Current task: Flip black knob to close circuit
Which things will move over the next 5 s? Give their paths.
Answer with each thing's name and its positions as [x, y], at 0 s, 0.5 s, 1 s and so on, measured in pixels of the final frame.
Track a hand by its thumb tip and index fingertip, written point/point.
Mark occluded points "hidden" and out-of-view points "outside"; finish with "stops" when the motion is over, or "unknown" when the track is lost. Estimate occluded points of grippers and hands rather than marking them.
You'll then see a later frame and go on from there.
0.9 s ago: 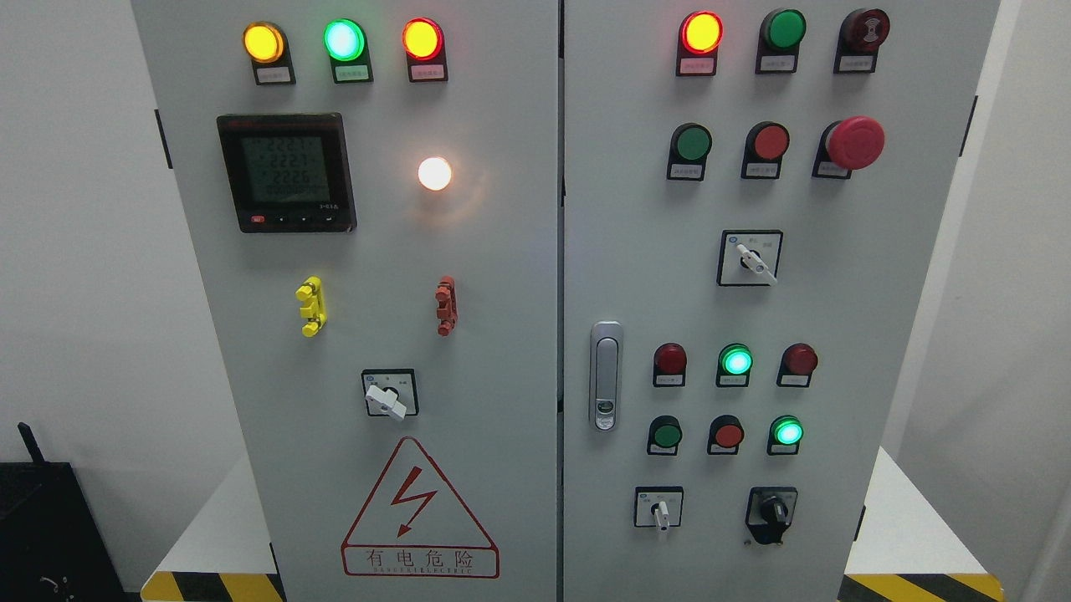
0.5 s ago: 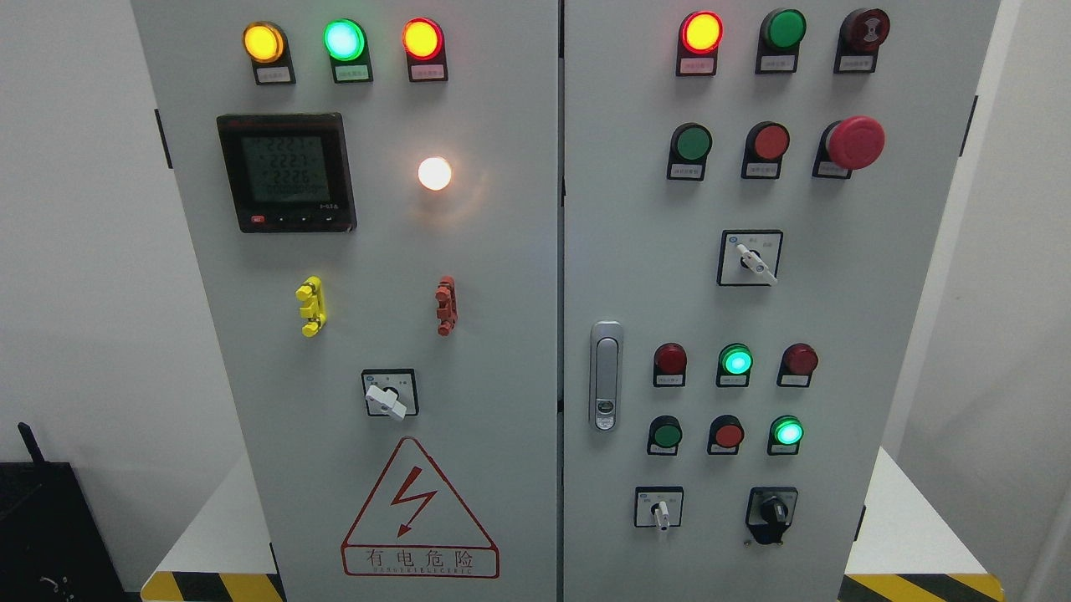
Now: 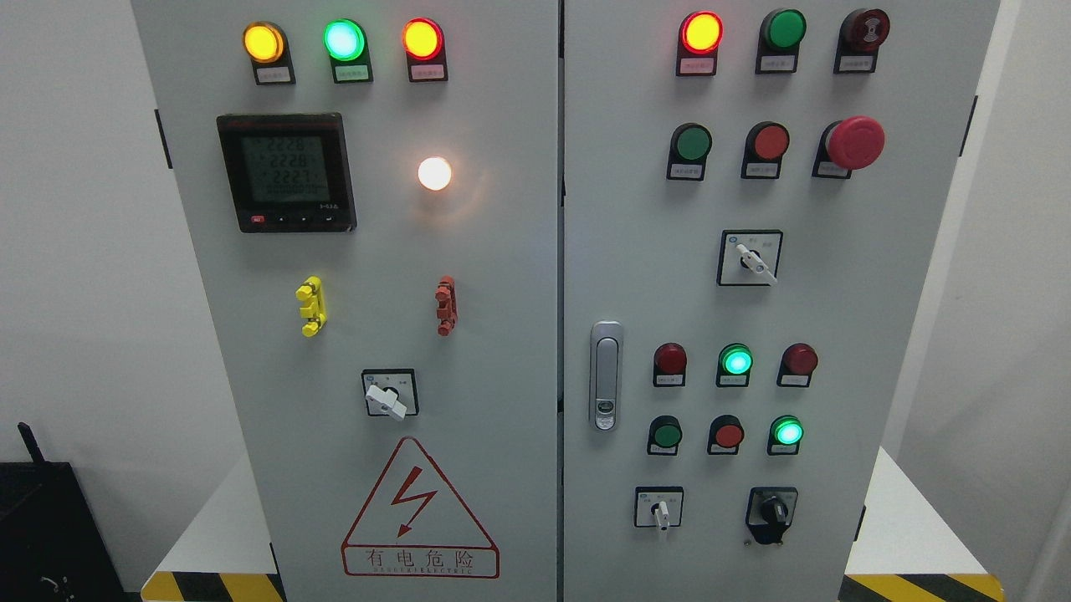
right robot hand: outside outside outside outside [758, 600]/[822, 585] [746, 570]/[814, 559] [743, 547]/[810, 540] [755, 539]/[820, 533] [763, 535]/[828, 530] stops

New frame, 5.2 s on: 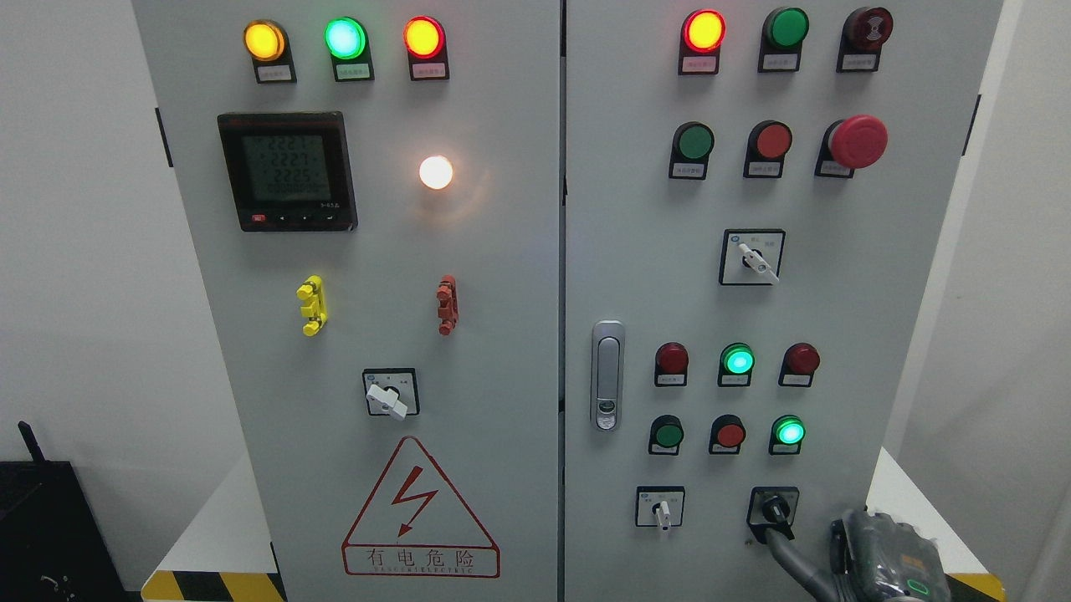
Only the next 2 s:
right robot hand: [770, 533]/[838, 527] [782, 537]/[848, 528] [763, 540]/[827, 537] [740, 574]/[795, 564] outside

